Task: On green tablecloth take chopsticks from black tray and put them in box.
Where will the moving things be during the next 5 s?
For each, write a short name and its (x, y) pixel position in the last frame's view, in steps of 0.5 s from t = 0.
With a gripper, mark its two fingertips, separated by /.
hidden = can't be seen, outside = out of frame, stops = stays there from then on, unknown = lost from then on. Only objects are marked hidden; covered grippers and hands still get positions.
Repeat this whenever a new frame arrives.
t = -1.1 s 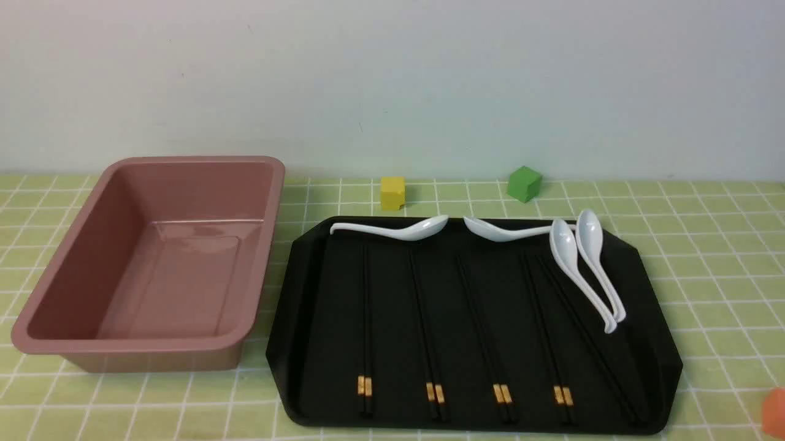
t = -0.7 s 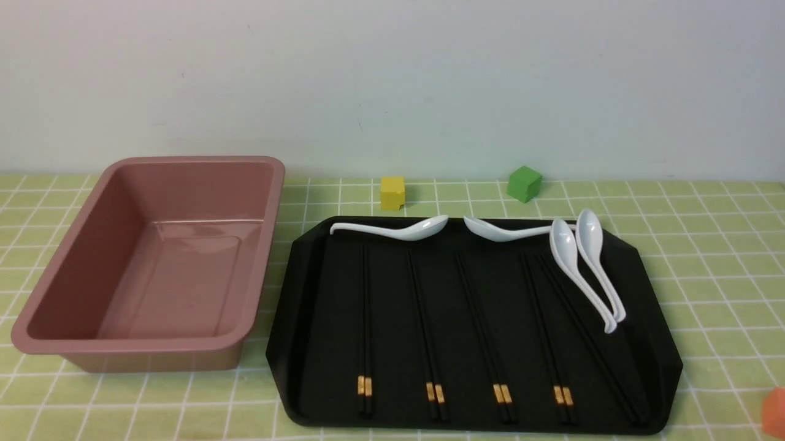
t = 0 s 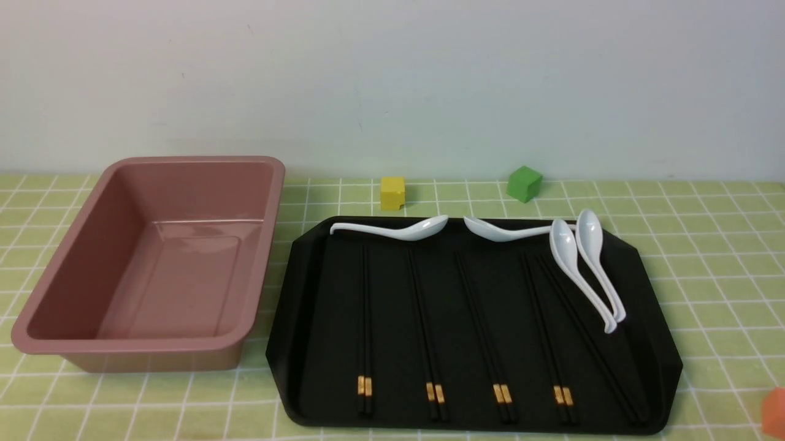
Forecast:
black chopstick with gold band: (363, 332) (363, 332) (363, 332) (363, 332) (363, 332) (366, 332) (371, 332) (375, 332) (314, 319) (249, 306) (193, 294)
black chopstick with gold band: (369, 332) (369, 332) (369, 332) (369, 332) (369, 332) (372, 332) (377, 332) (381, 332) (327, 318) (268, 302) (217, 289)
robot's left gripper: outside outside outside/(71, 433) (120, 329)/(120, 329) (280, 366)/(280, 366) (353, 341)/(387, 338) (355, 350)/(388, 350) (376, 357)/(387, 356) (203, 215)/(217, 212) (185, 274)/(199, 270) (173, 247)/(183, 246)

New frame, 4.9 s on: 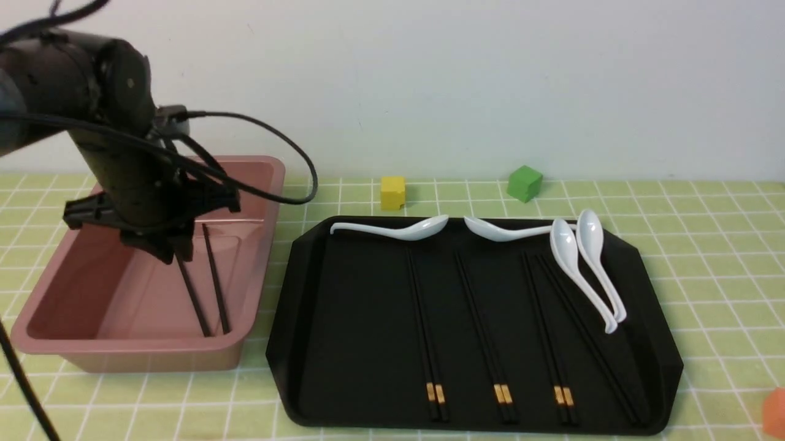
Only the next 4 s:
robot's left gripper: (175, 257)/(191, 255) (204, 209)/(204, 209) (212, 363)/(212, 363) (211, 392)/(211, 392) (83, 336)/(83, 336) outside outside stops

